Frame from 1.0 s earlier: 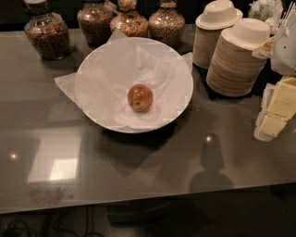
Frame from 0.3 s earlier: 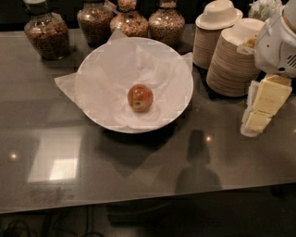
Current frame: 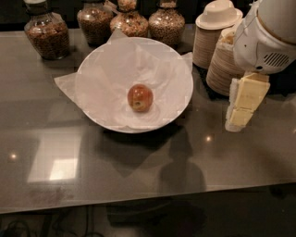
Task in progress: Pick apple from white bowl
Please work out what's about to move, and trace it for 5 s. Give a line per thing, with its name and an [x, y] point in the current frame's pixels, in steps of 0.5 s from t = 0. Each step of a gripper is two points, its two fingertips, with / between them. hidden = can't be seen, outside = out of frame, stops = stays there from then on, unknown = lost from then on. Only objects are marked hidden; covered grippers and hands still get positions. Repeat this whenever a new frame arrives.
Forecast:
robot gripper: [233, 129]/[219, 45] [225, 127]/[213, 45] [210, 118]/[203, 40] [199, 110]/[195, 39] [188, 104]/[184, 43] [177, 102]/[169, 47] [168, 106]/[156, 53] [159, 109]/[145, 59] [153, 112]/[138, 63] [151, 115]/[136, 68] [148, 118]/[134, 74]

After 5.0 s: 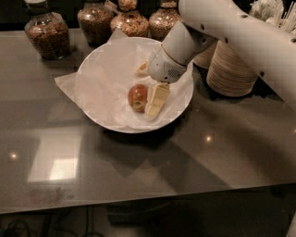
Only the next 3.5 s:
red apple: [140, 98] [140, 98] [140, 98] [140, 98] [141, 98] [143, 88] [149, 78] [154, 71]
robot gripper: [148, 118]/[134, 74] [148, 119]/[133, 76] [143, 117]/[132, 84] [140, 113]/[132, 88] [140, 113]/[132, 88] [143, 104]/[135, 76] [151, 96]/[139, 63] [157, 91]/[142, 55]

